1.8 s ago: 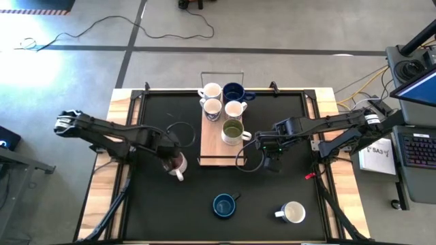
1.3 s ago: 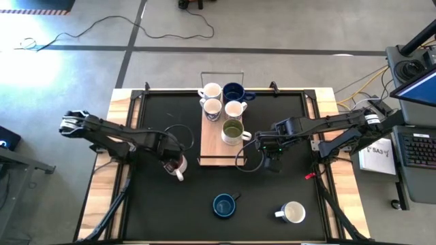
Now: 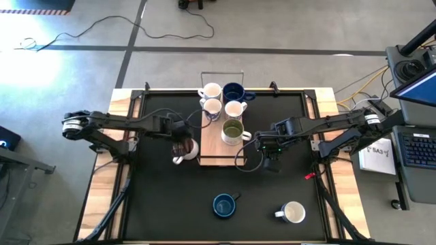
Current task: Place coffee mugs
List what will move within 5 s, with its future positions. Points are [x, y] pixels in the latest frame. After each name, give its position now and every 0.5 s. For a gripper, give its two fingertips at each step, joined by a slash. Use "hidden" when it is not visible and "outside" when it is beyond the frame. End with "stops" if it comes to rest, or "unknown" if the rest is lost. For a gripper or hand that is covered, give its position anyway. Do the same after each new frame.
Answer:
white mug with pink interior: [187, 150] [188, 148] [189, 145] [189, 144] [189, 144] [189, 145] [190, 144] [196, 138] [204, 138] stops
left gripper: [178, 152]/[190, 148] [180, 151]/[191, 146] [182, 149]/[191, 143] [182, 150]/[189, 145] [182, 150]/[191, 145] [183, 149]/[193, 144] [184, 148]/[196, 142] [189, 141]/[201, 135] [197, 140]/[208, 135] [201, 140]/[211, 133] [202, 138]/[211, 132]

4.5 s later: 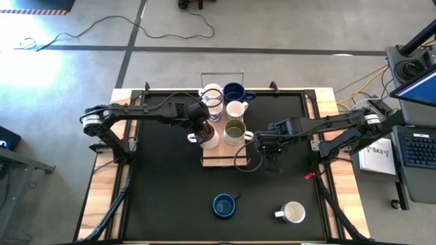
left gripper: [201, 140]/[211, 133] [202, 138]/[211, 132] [203, 136]/[210, 131] [194, 153]/[201, 149] [192, 162]/[199, 158] [197, 159]/[204, 156] [200, 153]/[206, 149] [195, 161]/[202, 157] [183, 170]/[189, 166] [173, 177]/[178, 174] [173, 177]/[178, 174]
right gripper: [267, 167]/[272, 169] [267, 167]/[272, 169] [267, 167]/[272, 169] [267, 167]/[272, 169] [267, 167]/[272, 169] [267, 167]/[272, 169] [267, 167]/[272, 169] [267, 167]/[272, 169] [270, 174]/[274, 177] [274, 182]/[278, 186] [287, 200]/[291, 203]

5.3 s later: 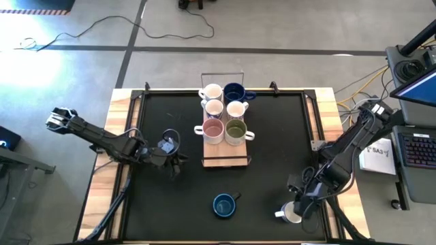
white mug with blue pattern: [292, 212] [292, 212] [287, 211] [275, 183] [274, 168] [275, 167] [275, 166] [275, 166] [274, 165] [274, 164] [274, 161]
right gripper: [294, 210]/[299, 213] [289, 209]/[296, 216] [284, 206]/[293, 215] [272, 178]/[280, 188] [270, 164]/[278, 173] [270, 163]/[279, 171] [270, 162]/[279, 170] [269, 162]/[279, 169] [269, 162]/[279, 167] [268, 161]/[279, 166] [267, 160]/[279, 163]

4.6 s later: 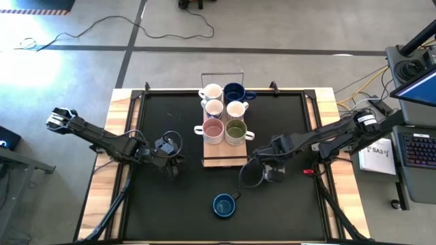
white mug with blue pattern: [274, 163] [274, 161] [273, 159] [274, 157] [275, 157] [274, 157] [273, 158] [270, 160] [265, 156] [258, 150] [251, 149]
right gripper: [268, 161]/[279, 165] [267, 160]/[279, 163] [266, 159]/[279, 161] [268, 156]/[279, 160] [269, 155]/[280, 159] [268, 155]/[279, 159] [267, 156]/[277, 160] [264, 156]/[275, 161] [259, 152]/[270, 157] [253, 146]/[264, 152] [247, 145]/[258, 150]

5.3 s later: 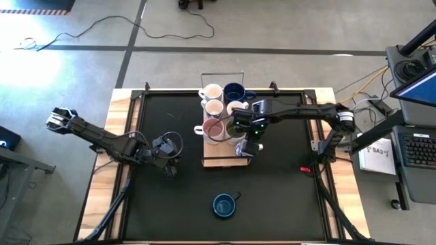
left gripper: [168, 179]/[172, 176] [167, 179]/[172, 176] [167, 179]/[172, 176] [167, 179]/[172, 176] [167, 179]/[172, 176] [169, 179]/[174, 176] [179, 187]/[184, 183] [195, 200]/[200, 197] [203, 208]/[208, 204] stops
right gripper: [243, 144]/[253, 149] [240, 145]/[251, 151] [240, 147]/[250, 152] [241, 150]/[249, 153] [244, 149]/[250, 152] [250, 146]/[256, 149] [260, 152]/[266, 155] [272, 164]/[277, 167] [277, 171]/[280, 175] [272, 172]/[274, 176] [269, 174]/[271, 178]

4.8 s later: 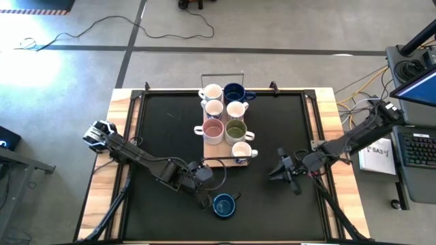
dark mug with teal interior: [225, 206] [225, 206] [225, 206] [225, 206] [225, 206] [224, 205] [217, 202] [201, 191] [187, 177] [180, 164] [181, 157]
left gripper: [204, 209]/[211, 203] [205, 210]/[213, 203] [207, 211]/[215, 204] [207, 213]/[216, 205] [210, 216]/[218, 207] [214, 214]/[222, 206] [211, 209]/[220, 200] [196, 196]/[205, 189] [182, 182]/[191, 175] [176, 168]/[185, 161] [177, 161]/[187, 155]

